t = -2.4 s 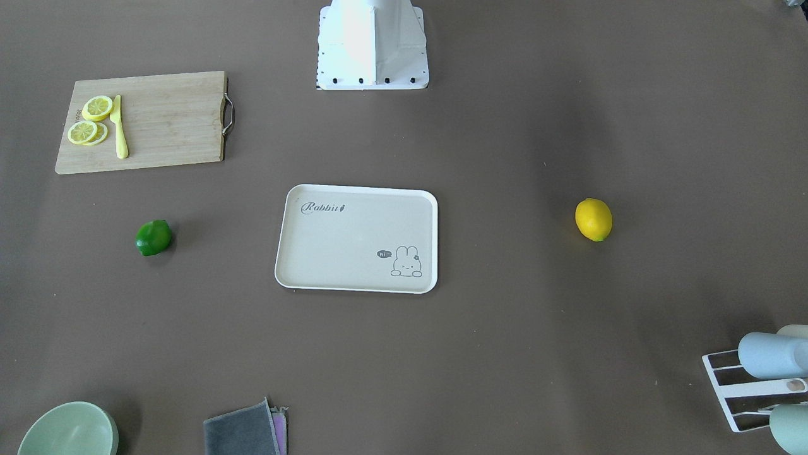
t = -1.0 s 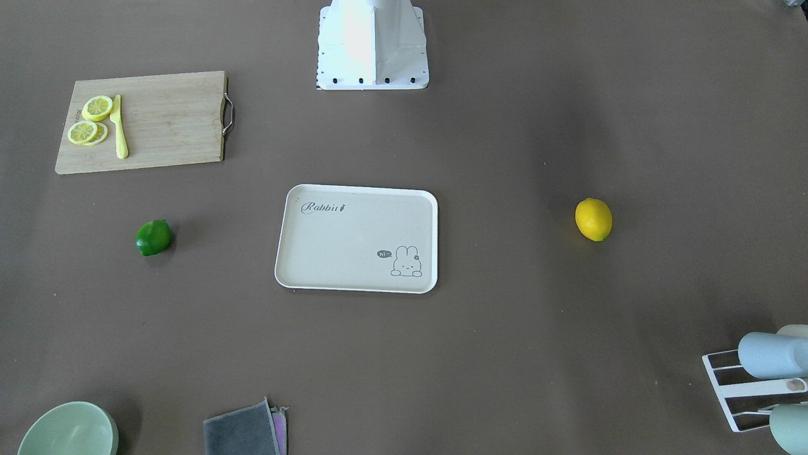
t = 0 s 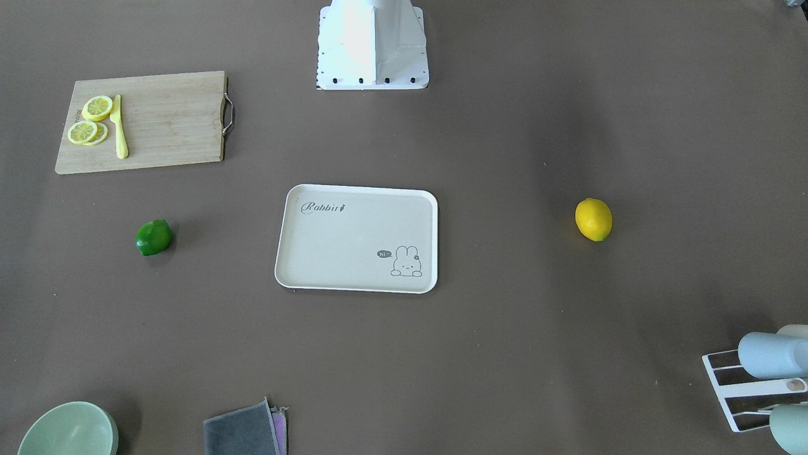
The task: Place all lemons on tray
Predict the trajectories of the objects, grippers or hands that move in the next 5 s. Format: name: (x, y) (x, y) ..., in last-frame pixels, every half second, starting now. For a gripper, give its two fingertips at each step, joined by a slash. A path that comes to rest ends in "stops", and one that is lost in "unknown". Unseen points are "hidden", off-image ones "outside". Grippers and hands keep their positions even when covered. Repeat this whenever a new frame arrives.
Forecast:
robot's left gripper: outside outside outside outside outside outside/(788, 191) (804, 212)/(754, 200) (762, 220)/(715, 212) (744, 223)/(698, 215) stops
robot's right gripper: outside outside outside outside outside outside outside (22, 216)/outside (105, 233)/(54, 238) (161, 244)/(114, 243) (173, 242)/(127, 241)

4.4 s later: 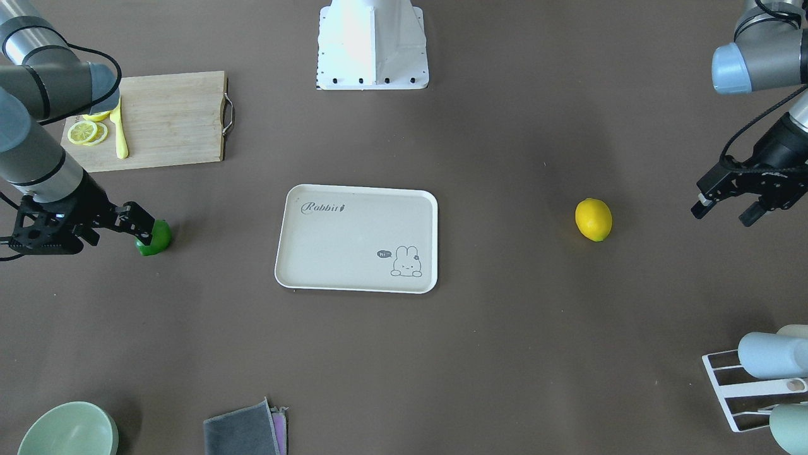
green lime: (154, 238) (154, 238) (154, 238) (154, 237) (154, 236) (153, 234) (153, 231) (183, 228) (203, 225) (212, 223) (217, 221)
robot's left gripper: (742, 223)/(697, 215) (741, 223)/(696, 215) (738, 223)/(692, 215) (713, 222)/(668, 213) (704, 221)/(660, 212) (683, 223)/(640, 214) (648, 226)/(605, 221) (633, 224)/(591, 220) (625, 223)/(583, 221) (618, 225)/(578, 223) (601, 224)/(571, 221)
robot's right gripper: (153, 242)/(105, 242) (170, 243)/(123, 242) (178, 239)/(133, 238) (181, 238)/(135, 237) (176, 239)/(147, 238) (176, 232)/(147, 233) (178, 229)/(149, 232) (208, 226)/(179, 230) (228, 221)/(198, 226) (236, 220)/(207, 225) (239, 218)/(210, 224)

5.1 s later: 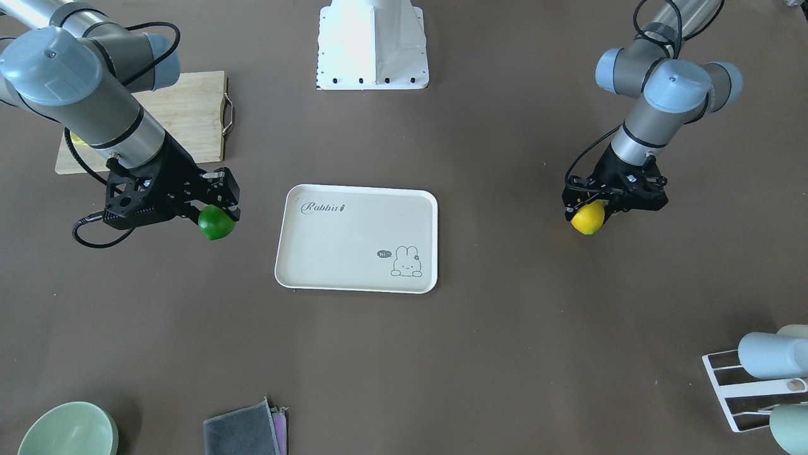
green lime: (217, 221) (246, 218) (276, 217) (302, 222) (317, 230) stops
yellow lemon: (587, 215) (506, 222) (439, 225) (405, 224) (389, 229) (390, 228) (392, 227) stops
robot's left gripper: (598, 222)/(568, 219) (533, 224)/(503, 223) (446, 230)/(414, 229) (419, 227)/(388, 226) (422, 222)/(379, 220) (460, 236)/(412, 231) (598, 252)/(543, 240) (741, 242)/(684, 231) outside outside outside
robot's right gripper: (240, 218)/(211, 224) (266, 214)/(237, 221) (299, 216)/(271, 222) (322, 218)/(295, 224) (337, 223)/(293, 232) (301, 240)/(252, 250) (169, 255)/(116, 271) (55, 243)/(0, 253) outside outside outside

